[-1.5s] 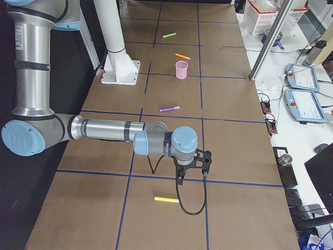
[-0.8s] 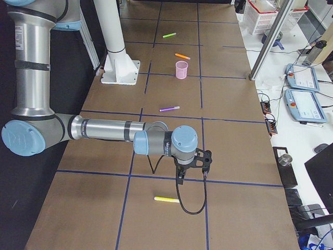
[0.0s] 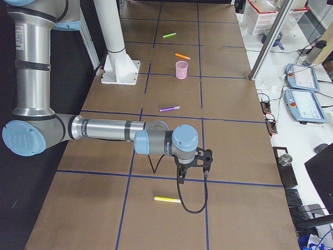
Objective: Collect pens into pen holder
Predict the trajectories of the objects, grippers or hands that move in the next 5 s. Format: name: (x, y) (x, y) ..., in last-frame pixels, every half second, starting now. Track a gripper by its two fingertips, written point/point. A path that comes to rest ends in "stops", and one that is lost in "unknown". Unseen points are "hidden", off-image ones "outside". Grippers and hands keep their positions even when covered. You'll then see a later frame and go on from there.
robot's left gripper: outside (187, 5)/(187, 9) (183, 19)/(183, 24) (178, 24)/(180, 29) (174, 27)/(176, 33) (171, 32)/(174, 38) (171, 33)/(173, 38) (171, 33)/(173, 37) (171, 33)/(173, 37) (170, 34)/(170, 36) (168, 36)/(168, 36)

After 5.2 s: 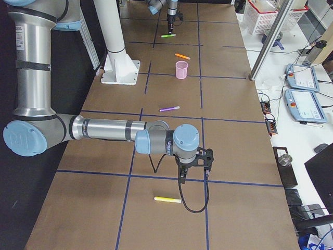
green pen: (168, 36) (168, 36) (168, 36) (168, 36) (168, 36) (167, 36) (173, 37) (182, 38) (187, 40) (190, 44) (188, 50)
robot's left gripper: (168, 35)/(168, 36) (169, 35)/(169, 36) (169, 34)/(170, 36) (170, 35)/(171, 38) (171, 36)/(171, 38) (170, 36)/(170, 37) (173, 36)/(173, 37) (186, 38)/(185, 38) (189, 42)/(187, 43) (192, 43)/(191, 44) (190, 51)/(188, 51)

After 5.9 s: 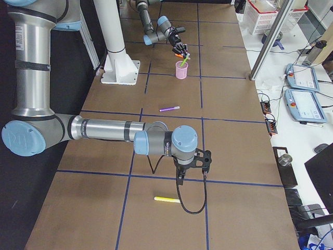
green pen: (185, 60) (184, 64) (183, 67) stops
robot's left gripper: (187, 58)/(185, 59) (186, 54)/(180, 55) (191, 47)/(182, 50) (202, 38)/(195, 43) (205, 36)/(201, 42) (201, 37)/(198, 42) (198, 36)/(194, 41) stops
robot's right gripper: (184, 161)/(181, 180) (185, 161)/(181, 180) (185, 161)/(181, 179) (187, 157)/(185, 175) (184, 167)/(183, 185) (175, 184)/(176, 203) (174, 187)/(175, 206) (173, 188)/(173, 206) (173, 192)/(173, 210) (173, 194)/(173, 209) (173, 196)/(173, 207)

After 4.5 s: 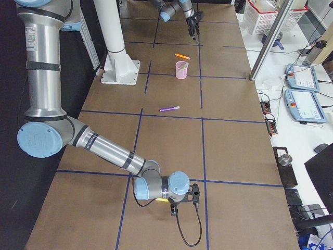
yellow pen: (168, 199) (168, 200) (168, 201) (173, 192) (182, 177) (205, 129) (210, 91) (204, 66) (195, 58) (191, 59) (188, 61)
robot's left gripper: (197, 35)/(194, 41) (197, 35)/(193, 40) (196, 35)/(193, 40) (196, 35)/(193, 40) (196, 36)/(192, 41) (193, 40)/(190, 46) (190, 46)/(186, 51) stops
robot's right gripper: (173, 194)/(173, 209) (173, 196)/(173, 207) (173, 198)/(173, 205) (175, 196)/(175, 200) (189, 173)/(190, 177) (212, 129)/(213, 132) (216, 80)/(217, 82) (208, 55)/(209, 57) (198, 54)/(199, 56) (192, 53)/(193, 55) (189, 57)/(190, 58)

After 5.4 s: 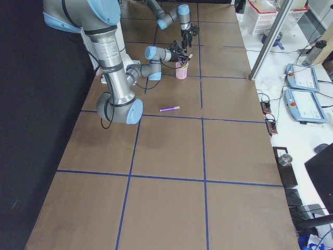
yellow pen: (186, 62) (184, 68) (183, 70) (183, 70) (183, 70) (183, 70) (183, 70) (183, 70) (183, 70) hidden hidden
robot's left gripper: (189, 48)/(185, 53) (189, 49)/(185, 54) (190, 50)/(186, 55) (190, 53)/(186, 58) (188, 54)/(185, 59) (187, 55)/(184, 60) (187, 57)/(185, 60) (186, 58)/(186, 59) (189, 56)/(188, 56) (198, 46)/(197, 46) (200, 39)/(199, 38)
robot's right gripper: (188, 58)/(189, 60) (186, 56)/(190, 62) (183, 49)/(189, 58) (184, 57)/(188, 65) (187, 61)/(190, 70) (189, 62)/(191, 72) (189, 61)/(191, 72) (189, 61)/(192, 71) (189, 64)/(190, 75) (187, 76)/(187, 86) (186, 84)/(185, 94)

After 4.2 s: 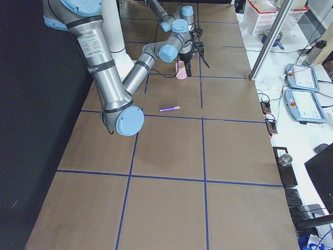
orange pen: hidden hidden (194, 42) hidden hidden hidden hidden hidden hidden (183, 69) (183, 69)
robot's left gripper: (192, 52)/(191, 53) (200, 42)/(200, 43) (198, 39)/(197, 39) (193, 45)/(191, 45) (190, 53)/(188, 54) (188, 58)/(186, 58) (188, 58)/(182, 59) (191, 52)/(182, 54) (198, 41)/(190, 44) (203, 34)/(196, 37) (204, 33)/(197, 36)
robot's right gripper: (188, 68)/(189, 79) (187, 80)/(186, 90) (186, 84)/(185, 95) (185, 84)/(185, 94) (184, 83)/(183, 94) (184, 83)/(183, 94) (184, 84)/(183, 94) (180, 87)/(180, 96) (174, 93)/(176, 102) (172, 102)/(175, 112) (174, 100)/(178, 109)

